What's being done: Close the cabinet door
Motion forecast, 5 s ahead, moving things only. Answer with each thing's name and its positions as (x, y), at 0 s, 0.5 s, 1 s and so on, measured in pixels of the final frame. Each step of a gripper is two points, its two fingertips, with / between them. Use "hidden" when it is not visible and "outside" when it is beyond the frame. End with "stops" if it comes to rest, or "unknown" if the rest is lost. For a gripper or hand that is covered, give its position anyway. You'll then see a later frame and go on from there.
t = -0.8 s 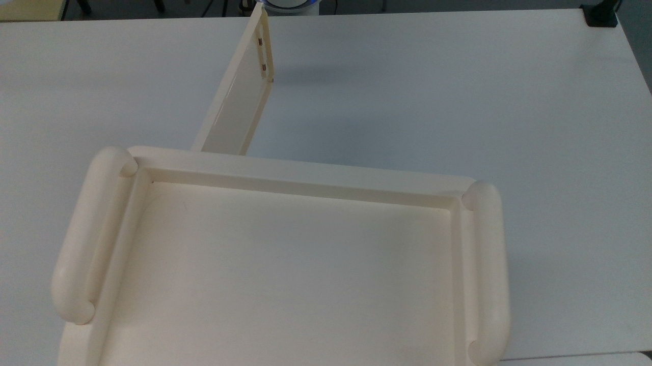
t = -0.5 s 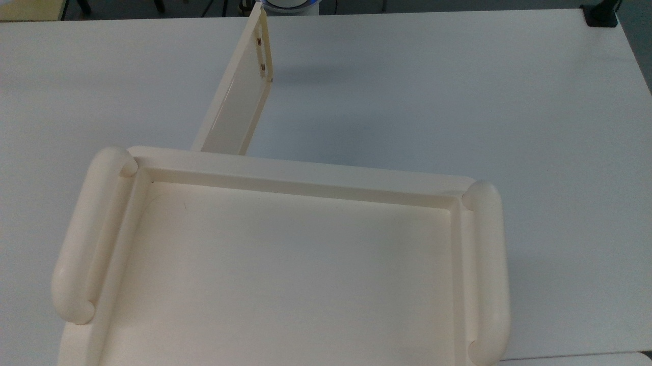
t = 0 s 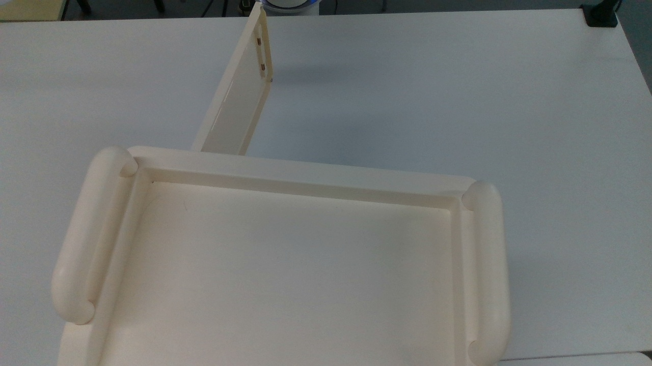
cream cabinet door: (234, 118) (234, 118) (234, 118) (234, 118) (249, 123) (271, 136) (296, 160) hidden hidden hidden hidden
gripper: outside/(248, 3) outside/(248, 3) (213, 8)/(235, 8) (213, 41)/(218, 39) (228, 88)/(233, 85) (275, 118)/(280, 115) (329, 140)/(335, 138) (345, 179)/(352, 178) (341, 216)/(348, 216) (325, 209)/(333, 208) (291, 123)/(302, 123)

